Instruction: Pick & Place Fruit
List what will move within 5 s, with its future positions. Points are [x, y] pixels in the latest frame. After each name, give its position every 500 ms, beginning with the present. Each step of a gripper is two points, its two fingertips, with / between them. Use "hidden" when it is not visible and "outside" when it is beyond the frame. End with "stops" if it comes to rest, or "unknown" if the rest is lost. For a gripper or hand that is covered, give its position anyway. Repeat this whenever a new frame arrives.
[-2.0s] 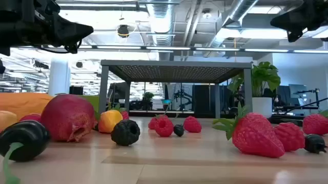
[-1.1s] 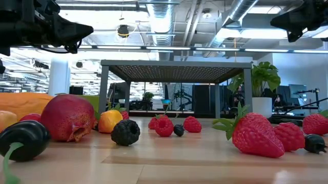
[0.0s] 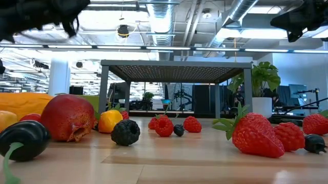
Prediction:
green colander: [82, 106] [82, 106] [82, 106] [82, 106] [82, 106] [82, 106] [82, 106] [82, 106] [81, 105] [80, 103] [95, 84]
robot's left gripper: outside [115, 34]/[115, 33] [111, 41]/[111, 41] [95, 70]/[96, 71] [92, 76]/[97, 76] [91, 91]/[95, 92] [90, 92]/[94, 93] [89, 98]/[92, 99] [87, 103]/[89, 104] [88, 103]/[88, 103] [106, 68]/[106, 68]

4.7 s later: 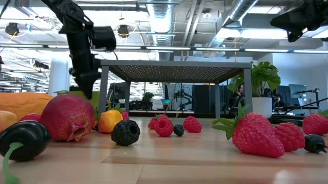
green colander: [80, 103] [105, 71] [130, 40] [150, 18] [147, 36] [147, 42] [148, 48] [150, 49] stops
robot's left gripper: [91, 97]/[91, 98] [117, 41]/[118, 41] outside [144, 13]/[144, 13] [137, 35]/[137, 35] [136, 36]/[135, 36] [139, 47]/[138, 47] [142, 35]/[137, 36] [114, 2]/outside [84, 49]/[81, 46] [88, 67]/[90, 66]

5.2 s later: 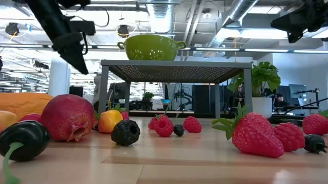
red cherry: hidden hidden hidden hidden hidden hidden hidden hidden hidden [90, 81] [109, 46]
robot's left gripper: [85, 74]/[88, 75] [81, 81]/[85, 82] [77, 94]/[82, 96] [77, 100]/[82, 100] [75, 106]/[79, 108] [76, 117]/[80, 120] [78, 118]/[80, 120] [78, 118]/[80, 120] [79, 115]/[81, 116] [94, 78]/[97, 75] [116, 17]/[116, 8]

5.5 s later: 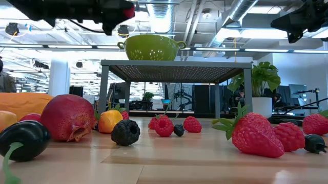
red cherry: [129, 12] [136, 29] hidden hidden hidden hidden hidden hidden hidden hidden hidden
robot's left gripper: [136, 15]/[135, 7] [142, 31]/[142, 26] [142, 35]/[142, 28] [131, 2]/outside [100, 38]/[87, 22] [75, 64]/[62, 50] [85, 63]/[79, 54] [86, 62]/[80, 52] [87, 60]/[81, 50] [88, 59]/[83, 48] [88, 58]/[83, 47]
robot's right gripper: [271, 24]/[270, 25] [271, 24]/[270, 25] [271, 24]/[270, 25] [271, 24]/[270, 25] [271, 24]/[270, 25] [271, 24]/[270, 25] [271, 24]/[270, 25] [270, 13]/[269, 14] outside [247, 3]/[246, 3] outside

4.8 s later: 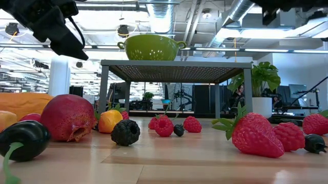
red strawberry: [317, 124] [317, 124] [317, 124] [317, 124] [317, 124] [317, 124] [317, 124] [317, 124] [318, 124] [318, 125] [305, 122]
robot's left gripper: [88, 58]/[83, 47] [89, 57]/[84, 46] [90, 56]/[85, 44] [91, 54]/[86, 42] [92, 53]/[87, 40] [93, 51]/[89, 38] [94, 50]/[89, 36] [95, 49]/[90, 34] [95, 47]/[91, 33] [96, 46]/[92, 31] [97, 45]/[93, 29]
robot's right gripper: outside outside outside outside [306, 72]/[305, 72] [293, 85]/[293, 89] [294, 92]/[293, 94] [316, 130]/[311, 123] [309, 133]/[305, 127] [311, 133]/[306, 128] [300, 130]/[298, 128]

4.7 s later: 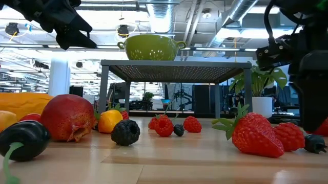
red strawberry: [318, 125] [296, 119] [283, 119] [270, 119] [262, 120] [262, 120] [263, 121] [263, 121] [270, 105] [276, 89] [264, 101]
robot's left gripper: [96, 45]/[92, 30] [97, 44]/[93, 29] [97, 44]/[93, 27] [98, 42]/[94, 25] [99, 40]/[95, 23] [99, 40]/[96, 22] [100, 39]/[96, 22] [100, 39]/[96, 21] [101, 37]/[97, 19] [101, 36]/[97, 17] [102, 35]/[98, 16]
robot's right gripper: [306, 131]/[302, 128] [290, 128]/[289, 126] [275, 127]/[273, 123] [283, 123]/[281, 116] [279, 135]/[281, 129] [261, 131]/[264, 128] [250, 130]/[253, 128] [253, 131]/[255, 130] [265, 123]/[265, 123] [250, 46]/[246, 56] [216, 2]/[215, 6]

